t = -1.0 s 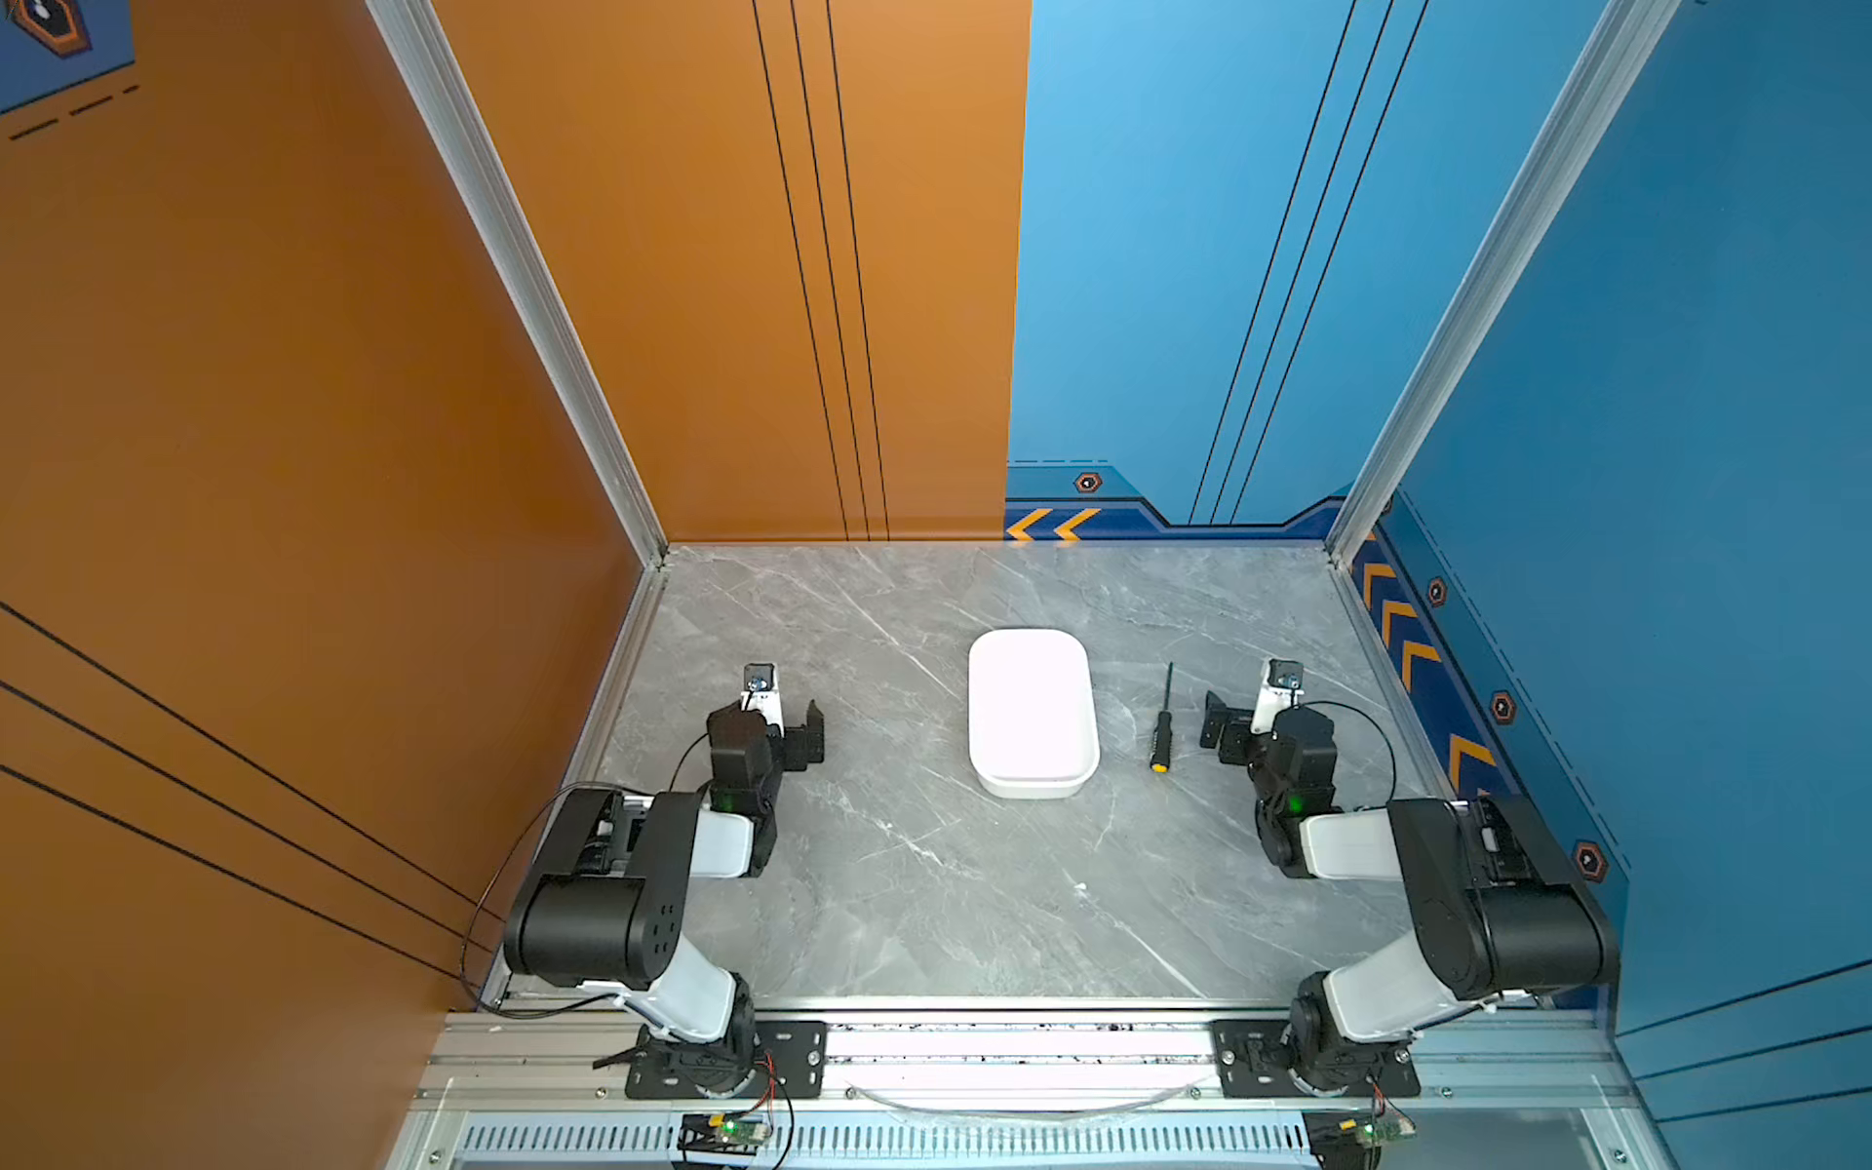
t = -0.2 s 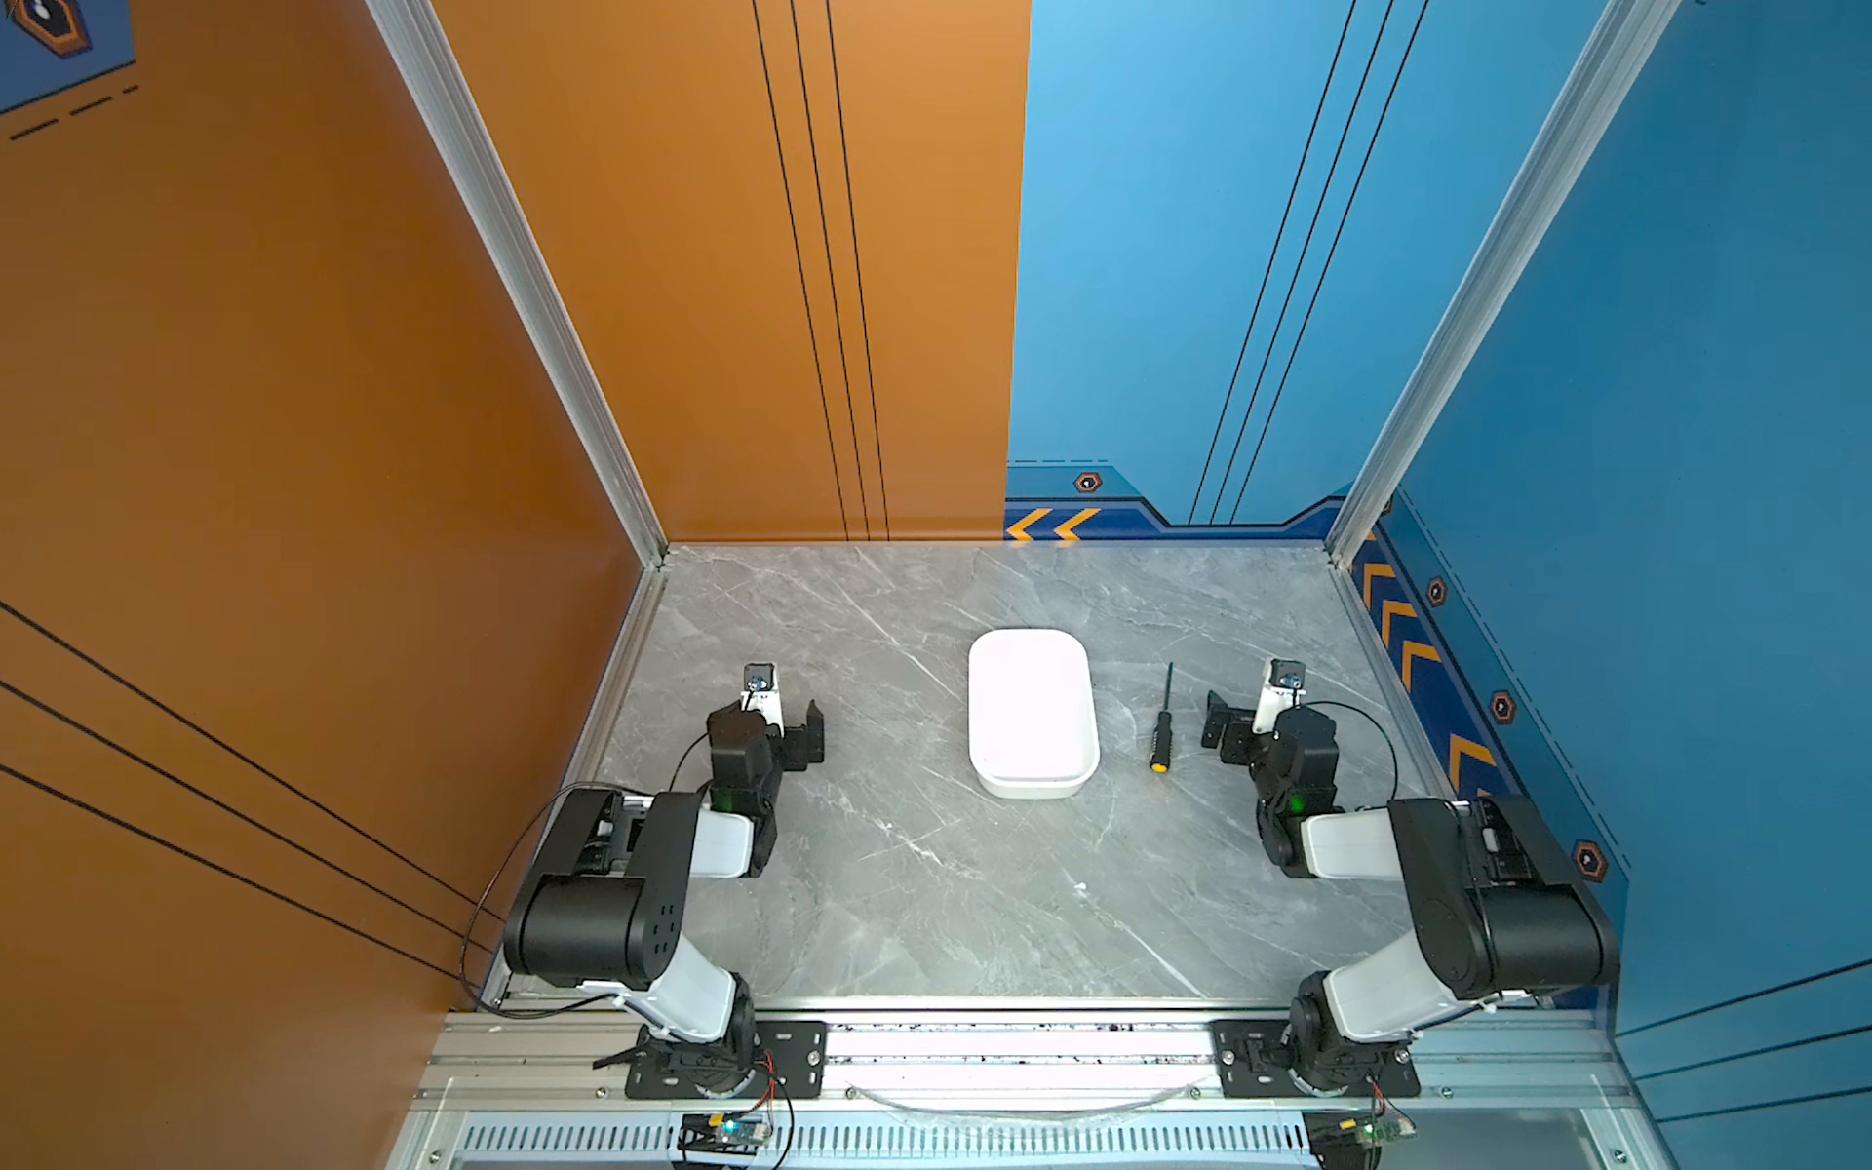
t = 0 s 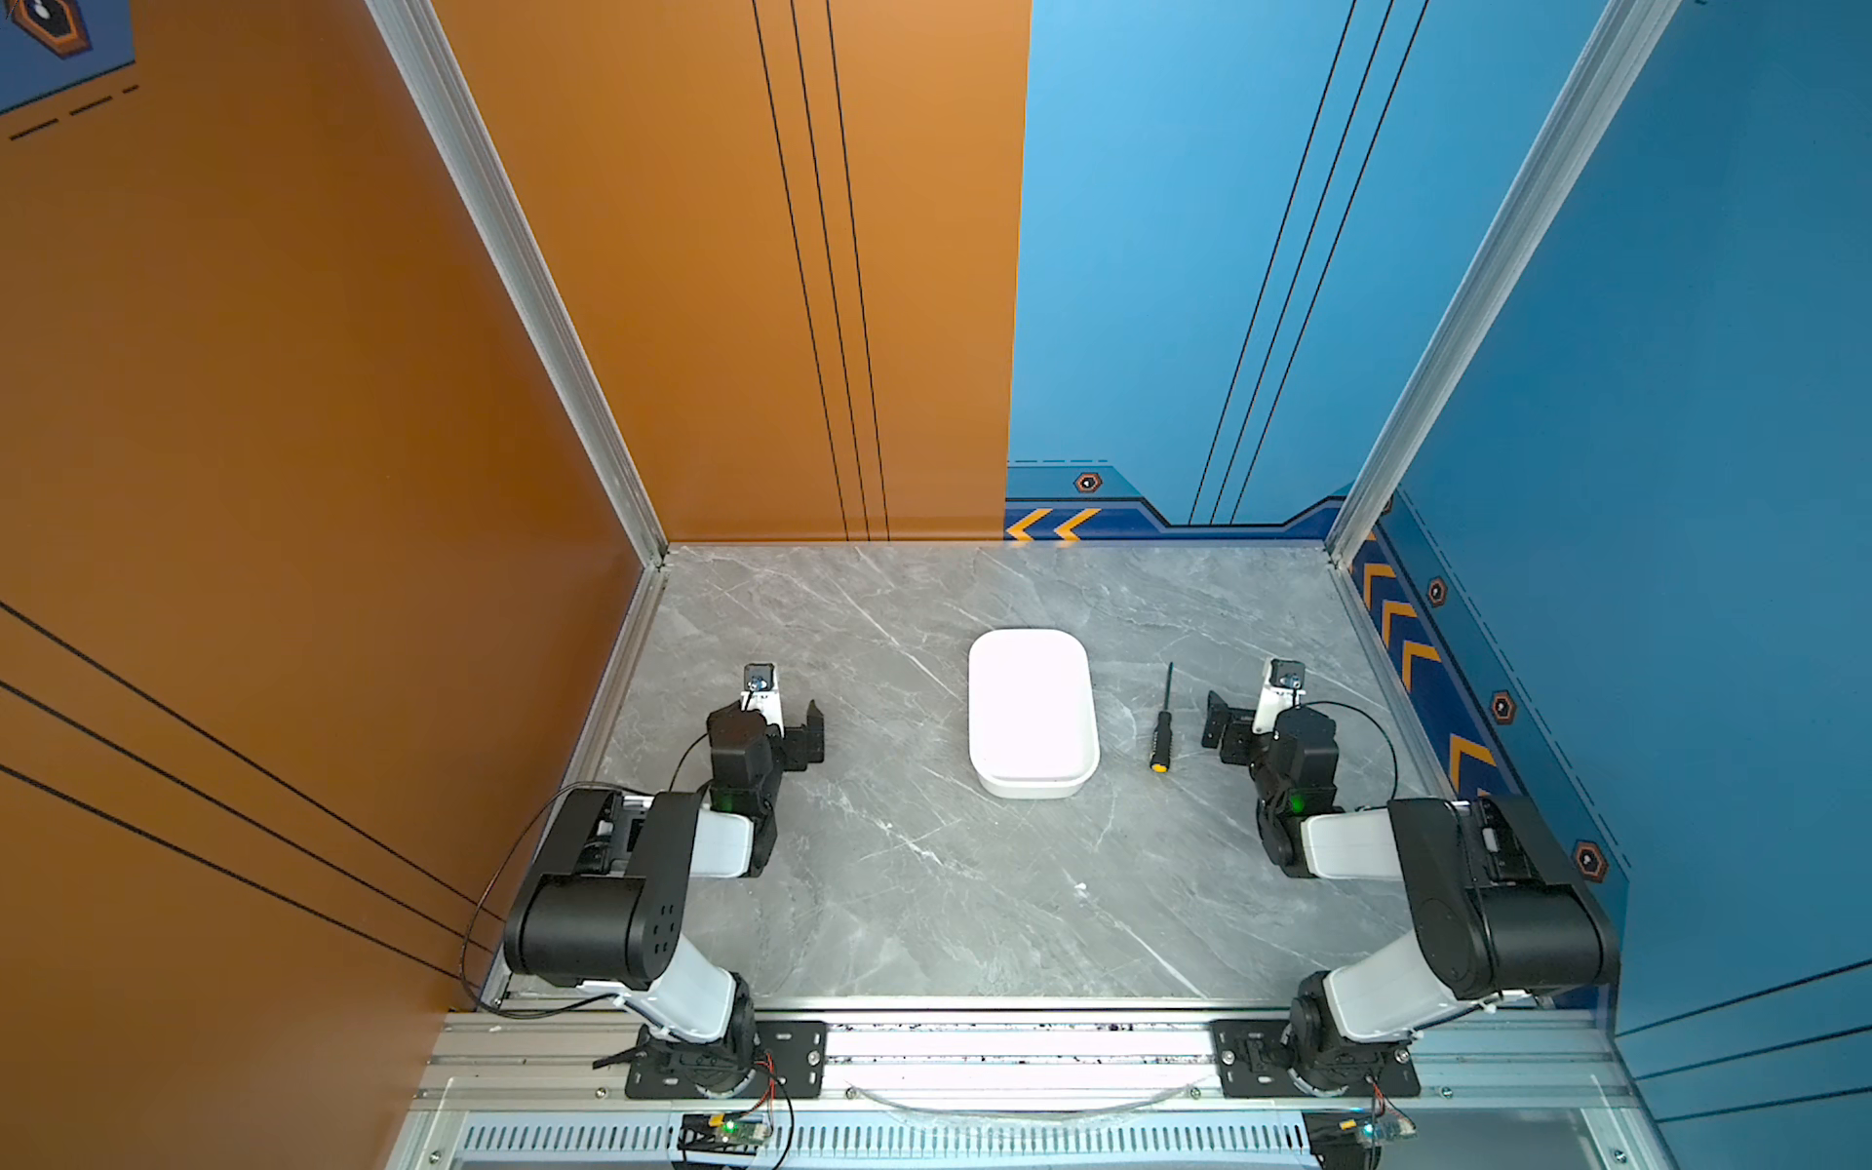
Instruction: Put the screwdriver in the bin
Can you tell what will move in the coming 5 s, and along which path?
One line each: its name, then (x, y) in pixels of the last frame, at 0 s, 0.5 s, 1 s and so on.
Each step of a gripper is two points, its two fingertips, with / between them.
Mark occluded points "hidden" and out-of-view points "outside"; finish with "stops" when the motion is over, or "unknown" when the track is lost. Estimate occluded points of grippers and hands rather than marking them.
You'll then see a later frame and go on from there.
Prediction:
black and yellow screwdriver: (1164, 722) (1164, 722) (1164, 722) (1164, 722) (1164, 722) (1163, 722) (1161, 718) (1159, 693) (1156, 668) (1109, 663) (1049, 689)
left gripper: (813, 699)/(816, 720) (824, 687)/(824, 709) (878, 686)/(872, 701) (939, 715)/(927, 718) (946, 726)/(935, 729) (945, 733)/(935, 736) (941, 737)/(932, 740) (935, 736)/(926, 740) stops
right gripper: (1208, 690)/(1205, 714) (1217, 660)/(1213, 684) (1203, 655)/(1206, 663) (1155, 725)/(1174, 709) (1138, 745)/(1171, 742) (1142, 749)/(1169, 749) (1149, 744)/(1167, 744) (1148, 719)/(1166, 719) (1147, 694)/(1165, 694) (1101, 690)/(1118, 690) (1042, 715)/(1059, 715)

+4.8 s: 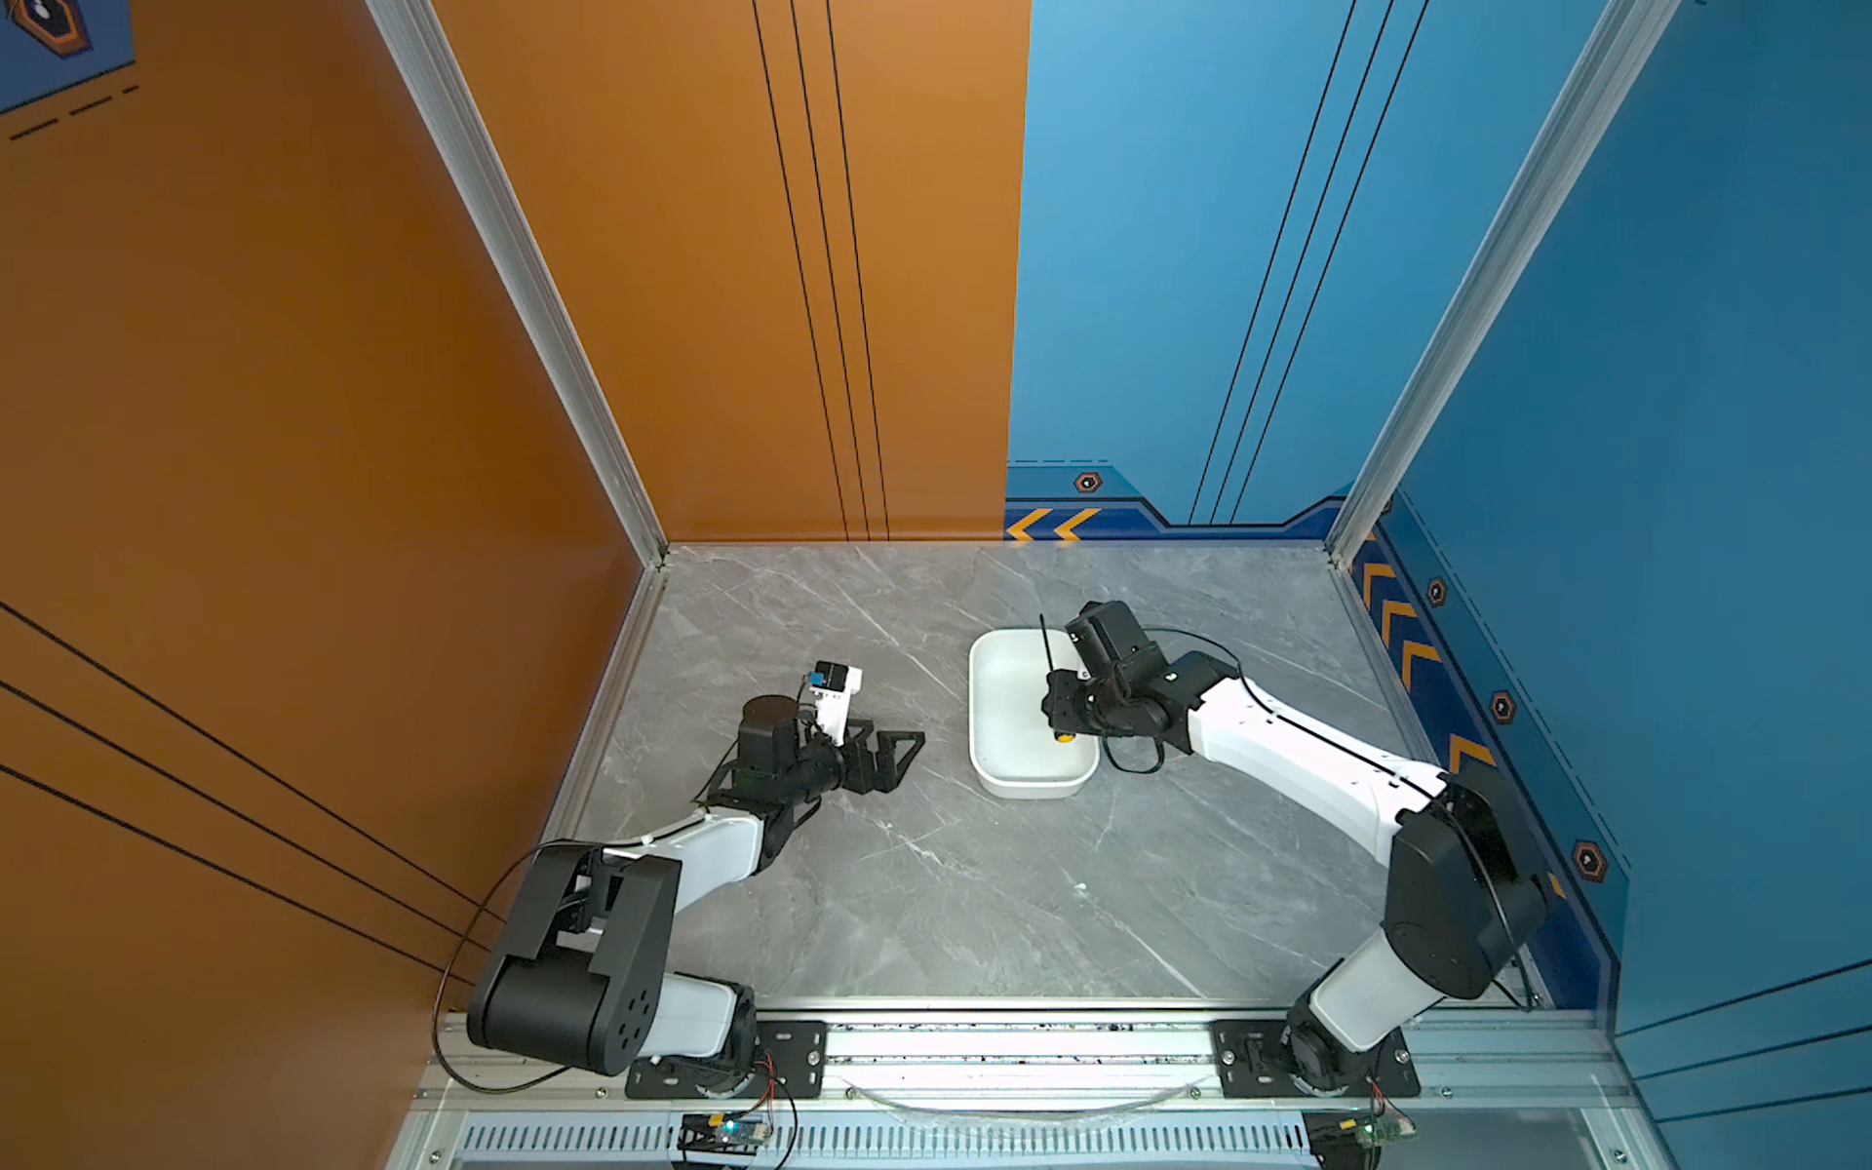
black and yellow screwdriver: (1056, 684) (1038, 696) (1037, 705) stops
left gripper: (924, 734)/(916, 737) (916, 728)/(907, 734) (917, 731)/(908, 737) (918, 734)/(910, 740) (918, 734)/(910, 740) (917, 734)/(908, 739) (899, 725)/(889, 731) (841, 718)/(836, 737) (816, 725)/(814, 746) (818, 705)/(818, 725) (816, 696)/(816, 717)
right gripper: (1050, 711)/(1068, 711) (1030, 722)/(1047, 722) (1028, 731)/(1046, 731) (1027, 740)/(1044, 740) (1025, 742)/(1047, 742) (1033, 728)/(1056, 729) (1105, 672)/(1114, 682) (1214, 696)/(1214, 719) stops

